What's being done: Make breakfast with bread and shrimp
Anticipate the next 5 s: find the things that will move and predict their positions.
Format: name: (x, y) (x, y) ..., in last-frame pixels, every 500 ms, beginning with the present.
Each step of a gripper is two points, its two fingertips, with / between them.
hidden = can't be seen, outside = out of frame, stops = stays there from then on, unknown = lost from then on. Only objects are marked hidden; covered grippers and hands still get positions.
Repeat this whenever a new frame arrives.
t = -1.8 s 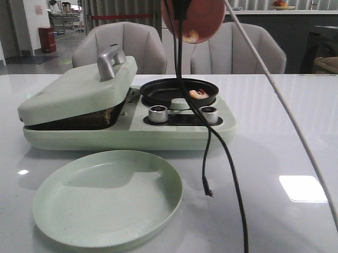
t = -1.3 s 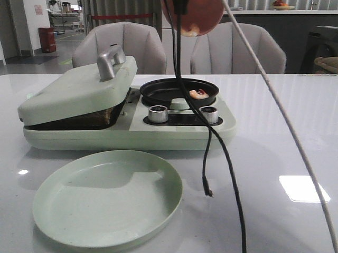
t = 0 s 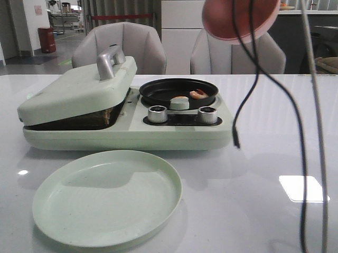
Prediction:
pink bowl: (241, 14) (299, 6) (322, 65) (313, 108) (299, 130) (296, 135) stops
robot's right gripper: outside outside outside outside (322, 130)/(336, 133) (324, 107)/outside (307, 19)/(330, 20) outside outside stops

